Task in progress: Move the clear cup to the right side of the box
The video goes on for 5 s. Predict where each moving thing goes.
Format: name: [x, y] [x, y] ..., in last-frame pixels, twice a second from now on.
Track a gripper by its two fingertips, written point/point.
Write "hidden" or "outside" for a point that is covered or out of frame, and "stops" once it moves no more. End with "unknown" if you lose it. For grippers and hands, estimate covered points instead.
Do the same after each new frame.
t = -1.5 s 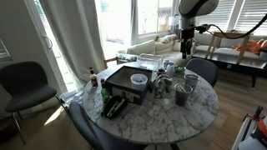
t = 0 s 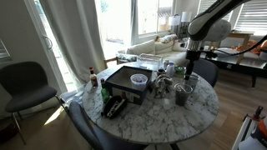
clear plastic cup with dark contents: [182, 94] [182, 94] [182, 94] [182, 94] [182, 94] [181, 93] [181, 86] [181, 76] [179, 68] [177, 60] [175, 53]
gripper: [187, 75]/[187, 80] [183, 78]/[184, 82] [181, 81]/[181, 84] [182, 84]/[183, 86] [182, 86]/[183, 88] [180, 87]/[181, 87] [184, 84]/[184, 84] [184, 73]/[184, 73] [177, 57]/[177, 57] [179, 47]/[179, 47] [179, 47]/[179, 47]

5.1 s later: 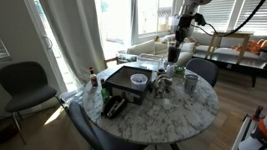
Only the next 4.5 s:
clear plastic cup with dark contents: [174, 51] [157, 55] [149, 54] [147, 58] [147, 64] [148, 69] stops
gripper: [178, 48]/[177, 48] [161, 51]/[161, 51] [154, 51]/[153, 51] [152, 55]/[152, 55] [153, 62]/[152, 62] [153, 66]/[152, 66] [153, 66]/[150, 66] [157, 64]/[148, 63] [163, 48]/[154, 48] [174, 35]/[167, 36]

